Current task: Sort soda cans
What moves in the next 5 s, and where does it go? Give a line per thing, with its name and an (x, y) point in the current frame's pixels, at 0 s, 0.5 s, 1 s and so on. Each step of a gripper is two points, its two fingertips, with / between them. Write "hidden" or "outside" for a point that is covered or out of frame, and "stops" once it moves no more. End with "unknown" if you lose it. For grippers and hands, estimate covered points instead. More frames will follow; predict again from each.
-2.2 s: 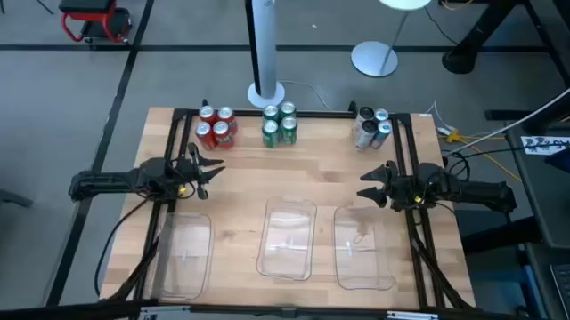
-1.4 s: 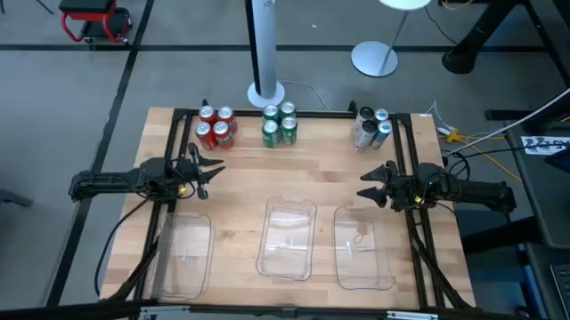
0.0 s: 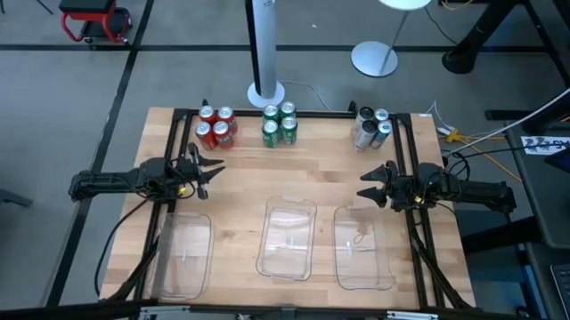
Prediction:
robot's left gripper: (224, 162)/(225, 167) (224, 161)/(225, 166) (220, 150)/(222, 155) (230, 114)/(237, 125) (242, 85)/(252, 98) (247, 81)/(259, 95) (263, 95)/(275, 112) (269, 106)/(281, 122) (264, 115)/(278, 128) (265, 120)/(278, 133) (265, 123)/(279, 136)
robot's right gripper: (357, 193)/(361, 179) (357, 190)/(361, 175) (357, 180)/(365, 165) stops

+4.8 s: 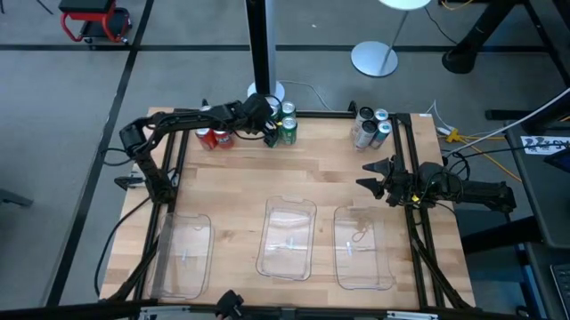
green soda can: (271, 134) (271, 134) (273, 134) (274, 136) (275, 157) (274, 195) (277, 207) (278, 212) stops
robot's left gripper: (265, 121)/(279, 134) (267, 125)/(281, 138) (269, 126)/(278, 137) (270, 126)/(279, 139) (276, 149)/(280, 167) (274, 188)/(276, 207) (279, 197)/(282, 215) (281, 201)/(284, 218) (280, 201)/(282, 221) (282, 195)/(284, 216) (286, 149)/(294, 168)

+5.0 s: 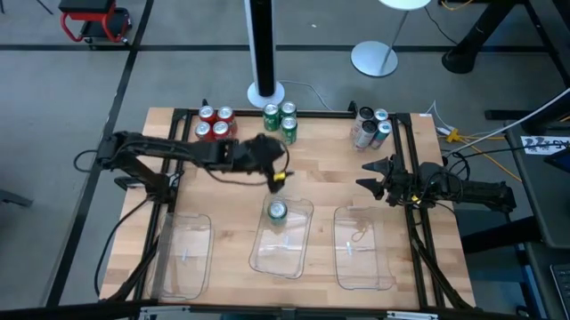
robot's left gripper: (286, 149)/(294, 168) (289, 115)/(300, 130) (287, 107)/(300, 124) (285, 104)/(301, 120) (281, 104)/(298, 117) (288, 111)/(303, 124) (283, 111)/(299, 123) (285, 117)/(300, 129) (285, 120)/(300, 132) (287, 121)/(298, 130) (291, 127)/(301, 137)

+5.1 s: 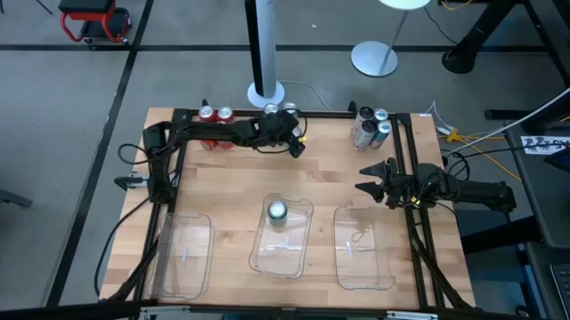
green soda can: (294, 136) (297, 157) (297, 185) (297, 200) (297, 206) (298, 208) stops
robot's left gripper: (293, 127)/(303, 138) (300, 143)/(307, 159) (301, 177)/(305, 196) (299, 187)/(302, 207) (303, 194)/(305, 212) (302, 198)/(304, 216) (304, 200)/(304, 218) (303, 200)/(303, 219) (303, 204)/(300, 224) (306, 189)/(305, 209) (305, 177)/(306, 200)

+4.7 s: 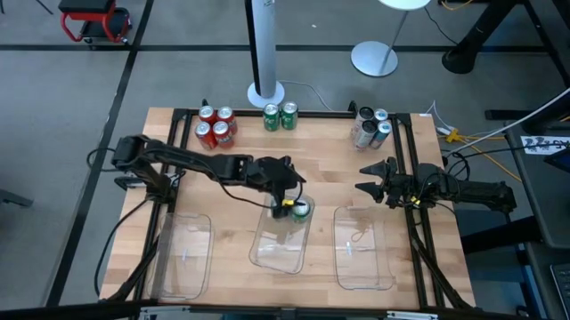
robot's left gripper: (306, 182)/(305, 203) (305, 172)/(306, 197) (301, 161)/(305, 186) (273, 119)/(285, 138) (260, 103)/(276, 113) (264, 101)/(281, 110) (265, 102)/(281, 111) (264, 104)/(281, 112) (265, 106)/(281, 115) (267, 107)/(278, 114) (272, 108)/(283, 116)

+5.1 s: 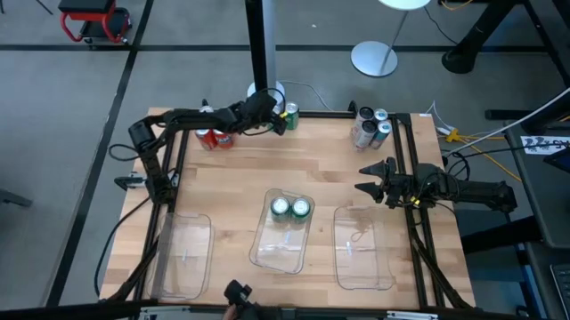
green soda can: (275, 116) (280, 128) (282, 160) (279, 188) (276, 216) (276, 230) stops
robot's left gripper: (274, 108)/(285, 117) (281, 117)/(291, 130) (287, 147)/(293, 164) (285, 191)/(284, 212) (283, 215)/(279, 235) (285, 220)/(283, 240) (284, 220)/(282, 238) (281, 217)/(281, 236) (283, 216)/(282, 237) (284, 202)/(284, 224) (287, 164)/(292, 187)

